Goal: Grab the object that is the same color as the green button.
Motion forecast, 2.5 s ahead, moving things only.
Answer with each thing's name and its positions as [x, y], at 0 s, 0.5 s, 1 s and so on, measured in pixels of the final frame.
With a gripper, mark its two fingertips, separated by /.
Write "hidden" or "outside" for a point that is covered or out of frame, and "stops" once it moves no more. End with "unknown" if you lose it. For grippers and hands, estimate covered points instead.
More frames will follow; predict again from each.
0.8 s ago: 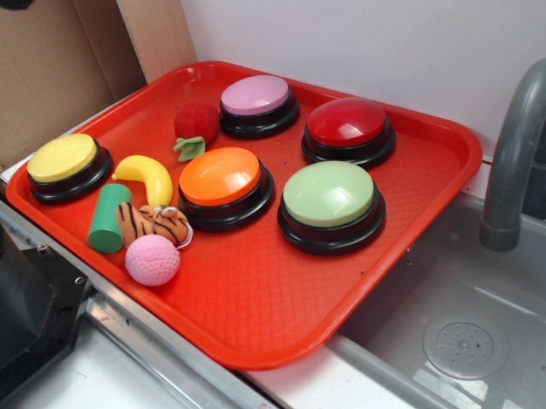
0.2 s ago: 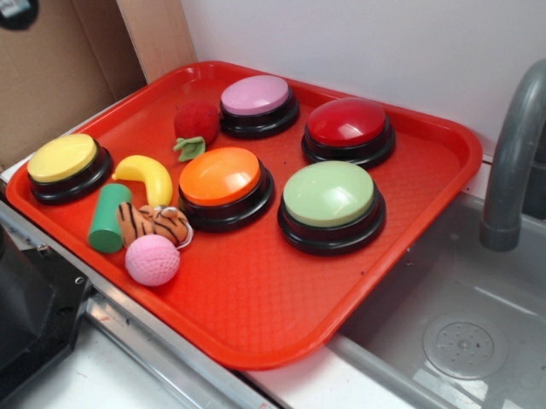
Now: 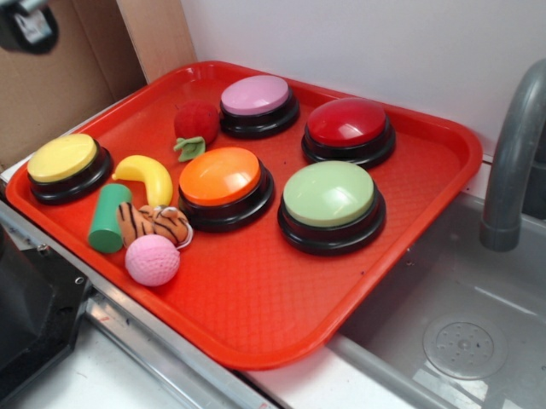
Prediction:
green cylinder block: [110, 218] [110, 218] [110, 218] [108, 218] [105, 214] [106, 149]
robot's right gripper: outside/[39, 58] [23, 121]/[81, 117] [60, 184]/[121, 179] [89, 229]/[144, 223] [100, 230]/[143, 226] [107, 168]/[150, 172]

